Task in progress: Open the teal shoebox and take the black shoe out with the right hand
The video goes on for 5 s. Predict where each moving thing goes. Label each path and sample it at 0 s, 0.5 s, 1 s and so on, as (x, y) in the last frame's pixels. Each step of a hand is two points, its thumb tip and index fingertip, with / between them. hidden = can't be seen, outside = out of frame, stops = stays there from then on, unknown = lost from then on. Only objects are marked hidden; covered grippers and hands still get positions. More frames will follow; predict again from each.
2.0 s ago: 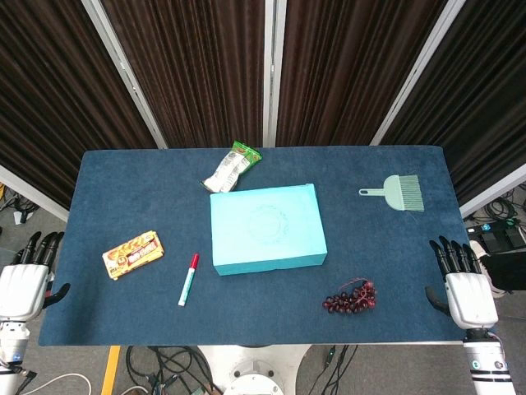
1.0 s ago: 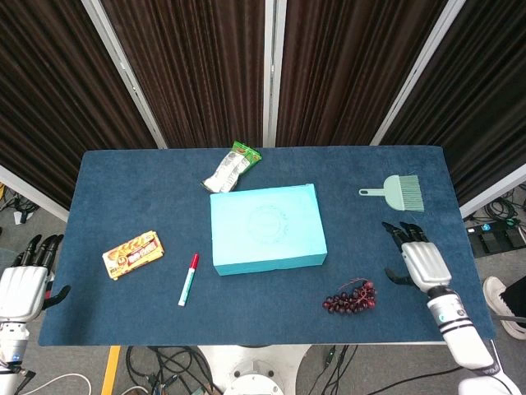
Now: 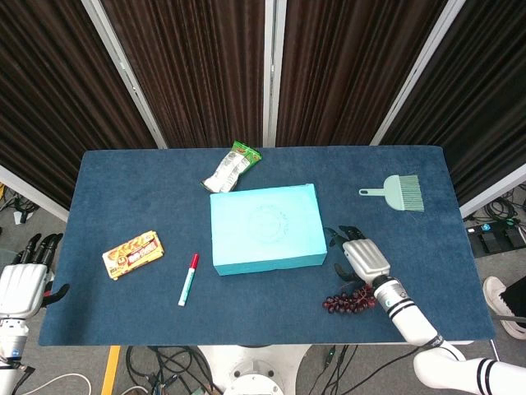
teal shoebox: (268, 229) (256, 230) (247, 235) (247, 237) (247, 237) (247, 237) (247, 237) (245, 237) (244, 237) (243, 234) (258, 217)
right robot hand: (335, 265)/(325, 228) (327, 276)/(316, 238) (316, 294)/(298, 258) (322, 292)/(306, 256) (331, 263)/(311, 227) (322, 247)/(298, 215) (310, 248)/(286, 220) (304, 250)/(281, 219) (301, 249)/(283, 218) (309, 243)/(296, 210) (316, 219)/(326, 190)

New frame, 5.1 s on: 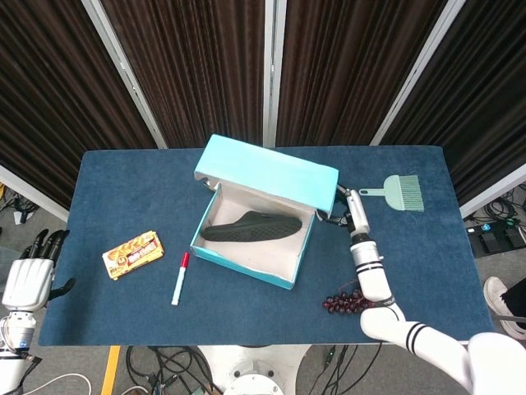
teal shoebox: (262, 212) (271, 205) (272, 206) (272, 207) (272, 207) (272, 207) (272, 207) (272, 207) (272, 208) (269, 210) (255, 218)
black shoe: (253, 228) (258, 229) (258, 229) (258, 229) (258, 229) (258, 229) (258, 229) (258, 229) (260, 230) (261, 224) (276, 210)
left robot hand: (74, 280)/(68, 230) (74, 280)/(68, 232) (74, 280)/(69, 231) (72, 278)/(66, 230) (67, 278)/(59, 229) (61, 278)/(52, 229) (57, 278)/(48, 229) (58, 278)/(48, 230) (58, 279)/(48, 230) (61, 278)/(51, 229) (67, 276)/(58, 228)
right robot hand: (317, 214)/(333, 186) (332, 195)/(355, 172) (329, 201)/(351, 161) (297, 223)/(302, 171) (265, 247)/(250, 201) (250, 244)/(235, 200) (244, 244)/(228, 203) (241, 243)/(229, 208) (240, 237)/(234, 219) (242, 227)/(237, 209) (258, 215)/(253, 196)

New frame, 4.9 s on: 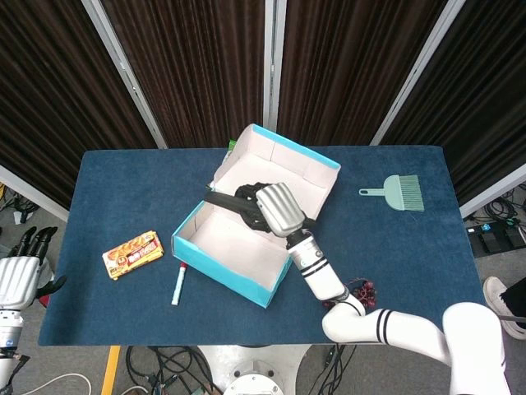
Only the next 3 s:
black shoe: (260, 210) (341, 212) (394, 243) (385, 251) (372, 247) stops
left robot hand: (65, 276)/(56, 228) (73, 276)/(65, 228) (78, 280)/(71, 231) (77, 281)/(71, 232) (79, 281)/(73, 234) (81, 280)/(77, 232) (83, 280)/(80, 231)
right robot hand: (242, 214)/(236, 196) (323, 217)/(320, 197) (374, 239)/(376, 221) (365, 245)/(367, 227) (353, 255)/(354, 207) (379, 260)/(377, 205) (401, 272)/(401, 225)

